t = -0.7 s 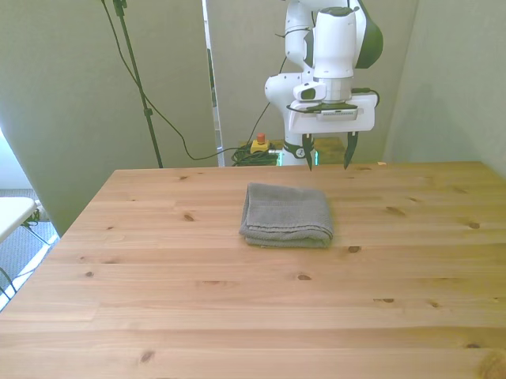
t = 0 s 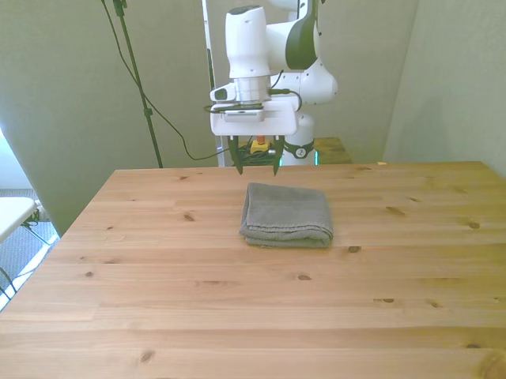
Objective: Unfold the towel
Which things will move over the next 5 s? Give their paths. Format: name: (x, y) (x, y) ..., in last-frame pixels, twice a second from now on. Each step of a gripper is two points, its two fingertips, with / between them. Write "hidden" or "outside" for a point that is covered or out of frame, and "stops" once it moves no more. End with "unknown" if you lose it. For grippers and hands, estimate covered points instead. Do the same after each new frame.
grey towel: (286, 216) (286, 216) (286, 216) (287, 216) (288, 216) (292, 217) (303, 214) (314, 212) (327, 211) (344, 217) (358, 224)
gripper: (245, 171)/(276, 172) (241, 184)/(270, 178) (247, 192)/(274, 182) (244, 196)/(271, 184) (254, 200)/(268, 195) (261, 196)/(266, 194) (303, 175)/(303, 175) (340, 162)/(340, 162) (360, 164)/(360, 164) (393, 171)/(393, 171) (412, 183)/(412, 183)

